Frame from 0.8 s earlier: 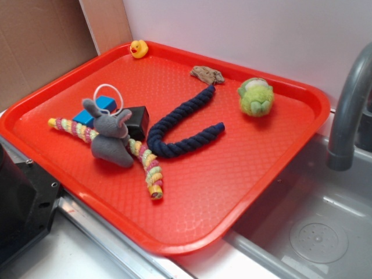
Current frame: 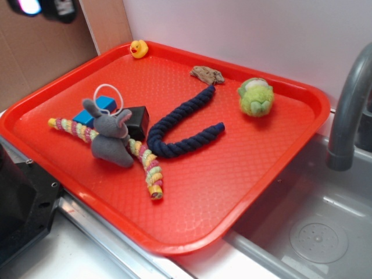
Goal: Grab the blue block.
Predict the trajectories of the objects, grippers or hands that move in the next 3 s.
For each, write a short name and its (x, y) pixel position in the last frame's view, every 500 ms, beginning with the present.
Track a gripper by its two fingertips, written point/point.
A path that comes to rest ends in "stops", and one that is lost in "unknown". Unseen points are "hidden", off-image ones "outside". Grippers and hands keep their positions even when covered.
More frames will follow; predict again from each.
blue block: (95, 113) (95, 113) (95, 113) (86, 102) (70, 84) (65, 51) (68, 9)
multicolored twisted rope: (117, 145) (117, 145) (117, 145) (116, 147) (113, 149) stops
robot's right gripper: (37, 16)/(67, 21) (43, 62)/(78, 59) (63, 96)/(97, 96) (82, 116)/(108, 121) (70, 106)/(93, 111) (37, 30)/(61, 36) (59, 11)/(82, 20)

